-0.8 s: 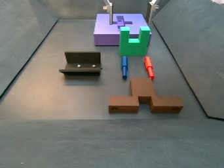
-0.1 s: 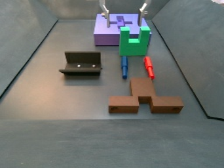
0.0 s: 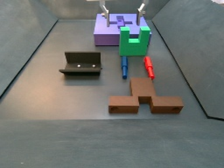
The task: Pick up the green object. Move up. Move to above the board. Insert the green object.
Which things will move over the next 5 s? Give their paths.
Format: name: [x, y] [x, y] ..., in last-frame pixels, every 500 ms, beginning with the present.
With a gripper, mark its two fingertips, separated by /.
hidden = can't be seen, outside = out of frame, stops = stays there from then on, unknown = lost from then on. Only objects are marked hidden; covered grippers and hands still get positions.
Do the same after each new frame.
green U-shaped block: [134, 42] [134, 42] [134, 42] [134, 42] [134, 42] [133, 42] [132, 41] [132, 42] [132, 36] [136, 8] hidden
gripper: [108, 25]/[136, 24] [109, 24]/[133, 23] [110, 29]/[134, 27] [111, 35]/[133, 33] [111, 37]/[133, 35] [117, 39]/[127, 38] [116, 39]/[126, 38] [115, 39]/[125, 38] [114, 36]/[124, 35] [116, 9]/[128, 8] outside

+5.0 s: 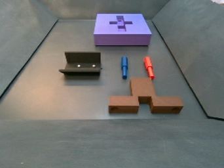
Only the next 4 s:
green U-shaped block: hidden hidden hidden hidden hidden [119, 7] [121, 10] [122, 11] [122, 15]
gripper: outside outside outside outside outside [106, 4]/[114, 4] [107, 7]/[115, 7] [110, 7]/[118, 7] [108, 11]/[116, 11]

